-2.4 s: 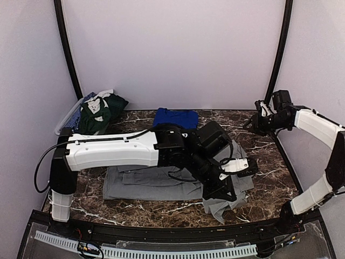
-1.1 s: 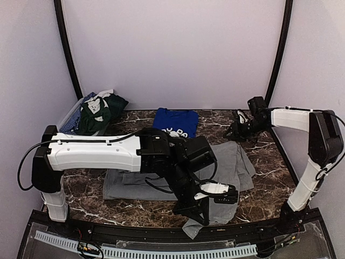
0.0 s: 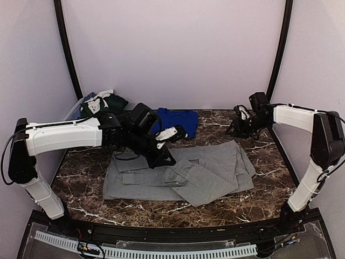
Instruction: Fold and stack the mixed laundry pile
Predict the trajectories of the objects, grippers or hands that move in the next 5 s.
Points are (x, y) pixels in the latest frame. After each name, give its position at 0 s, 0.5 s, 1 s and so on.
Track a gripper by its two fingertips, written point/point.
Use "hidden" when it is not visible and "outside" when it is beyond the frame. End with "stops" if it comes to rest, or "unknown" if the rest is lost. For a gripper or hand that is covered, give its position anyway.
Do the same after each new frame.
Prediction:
robot's left gripper: (174, 163)/(174, 163) (143, 155)/(144, 155) (141, 157)/(142, 157) (139, 163)/(139, 163) (129, 150)/(129, 150) (129, 158)/(130, 158) (132, 156)/(132, 156) (124, 164)/(125, 164) (122, 160)/(122, 160) (118, 162)/(121, 163) (120, 153)/(129, 155)
robot's right gripper: (225, 133)/(230, 135) (220, 141)/(225, 144) (223, 137)/(228, 139) (213, 149)/(219, 150) (213, 145)/(219, 146) (214, 148)/(220, 148) (216, 139)/(225, 140) (216, 146)/(225, 146) (213, 140)/(223, 139) (210, 141)/(218, 141) (210, 157)/(217, 157)

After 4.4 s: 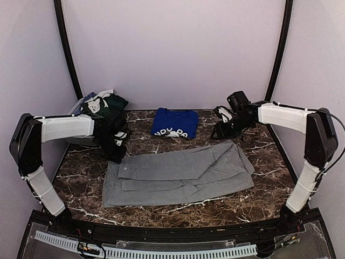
grey button-up shirt: (178, 175) (178, 176) (180, 174) (186, 174) (187, 175) (190, 174) (215, 174) (217, 172) stops
robot's left gripper: (119, 162)/(120, 162) (118, 153)/(127, 156) (129, 169)/(137, 173) (152, 185)/(159, 189) (145, 165)/(154, 168) (156, 179)/(163, 183) (188, 186)/(196, 190) (194, 173)/(204, 178) (166, 141)/(185, 149) (163, 135)/(182, 140) (166, 154)/(182, 159)
robot's right gripper: (211, 138)/(218, 138) (209, 158)/(217, 157) (210, 149)/(217, 148) (217, 137)/(226, 135) (223, 148)/(232, 149) (225, 146)/(233, 147) (235, 131)/(242, 133) (230, 115)/(239, 117) (237, 97)/(253, 104) (237, 113)/(250, 123) (220, 155)/(232, 164)

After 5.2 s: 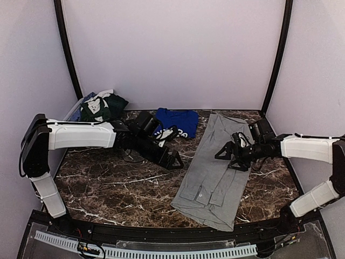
grey button-up shirt: (217, 172) (218, 166) (218, 161) (220, 160) (220, 160) (220, 160) (221, 159) (221, 159) (223, 154) (225, 149) (227, 144)
robot's left gripper: (168, 162)/(183, 167) (167, 166)/(183, 171) (165, 168)/(181, 173) (170, 176)/(180, 179) (173, 182)/(182, 184) (175, 184)/(183, 186) (180, 188)/(186, 189) (184, 191)/(184, 191) (182, 192)/(183, 192) (202, 154)/(202, 154) (207, 134)/(208, 134)
robot's right gripper: (216, 157)/(228, 166) (209, 160)/(222, 168) (216, 149)/(227, 157) (231, 164)/(239, 171) (232, 201)/(239, 206) (235, 205)/(243, 211) (231, 205)/(235, 208) (235, 207)/(235, 207) (240, 200)/(241, 200) (250, 170)/(250, 170) (254, 144)/(254, 145)

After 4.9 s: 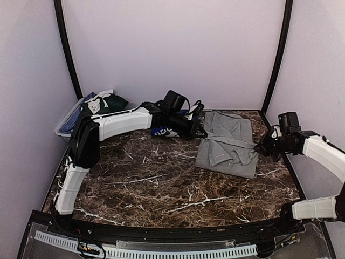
grey button-up shirt: (227, 145) (229, 142) (229, 138) (230, 138) (231, 138) (231, 138) (231, 138) (230, 139) (222, 150) (218, 163) (215, 174)
robot's left gripper: (206, 137)/(206, 137) (207, 140)/(207, 140) (207, 128)/(208, 128) (199, 133)/(206, 132) (189, 124)/(201, 124) (199, 151)/(208, 156) (203, 152)/(211, 156) (209, 155)/(210, 155) (198, 172)/(198, 171) (187, 189)/(187, 189) (179, 195)/(187, 196)
robot's right gripper: (254, 148)/(255, 148) (251, 143)/(252, 143) (250, 134)/(250, 134) (251, 124)/(259, 133) (247, 112)/(256, 122) (231, 141)/(235, 145) (219, 131)/(223, 134) (222, 135)/(227, 138) (224, 127)/(231, 132) (227, 152)/(236, 159) (228, 165)/(239, 170)

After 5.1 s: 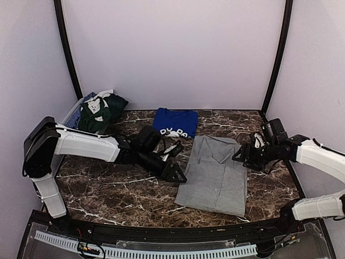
grey button-up shirt: (215, 176) (215, 176) (215, 176) (213, 182) (188, 175) (169, 179) (170, 183) (175, 180) (180, 177) (183, 176) (183, 176)
robot's left gripper: (177, 179)/(185, 181) (188, 149)/(195, 149) (192, 155)/(197, 156) (185, 165)/(185, 165) (159, 156)/(159, 156) (152, 157)/(153, 157) (148, 166)/(148, 166) (152, 166)/(152, 166) (138, 161)/(150, 159) (146, 201)/(158, 201) (155, 205)/(162, 205)
robot's right gripper: (233, 158)/(243, 164) (237, 159)/(246, 164) (235, 157)/(243, 161) (229, 161)/(236, 164) (205, 153)/(212, 156) (204, 150)/(213, 152) (200, 160)/(205, 162) (202, 152)/(203, 152) (206, 139)/(217, 143) (213, 184)/(222, 187) (212, 193)/(219, 195)

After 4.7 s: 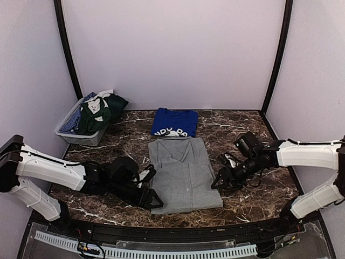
robot's left gripper: (153, 204)/(162, 204) (152, 206)/(160, 206) (158, 209)/(158, 209) (158, 218)/(158, 218) (148, 208)/(151, 208) (141, 185)/(153, 185) (164, 194)/(176, 191) (164, 198)/(175, 194) (158, 194)/(169, 191) (171, 178)/(182, 176) (161, 180)/(172, 177)
robot's right gripper: (212, 188)/(220, 190) (213, 198)/(220, 199) (216, 201)/(216, 201) (214, 211)/(214, 211) (205, 209)/(213, 208) (201, 185)/(216, 187) (174, 184)/(187, 190) (172, 187)/(185, 196) (186, 187)/(199, 195) (180, 168)/(192, 176) (189, 169)/(200, 176)

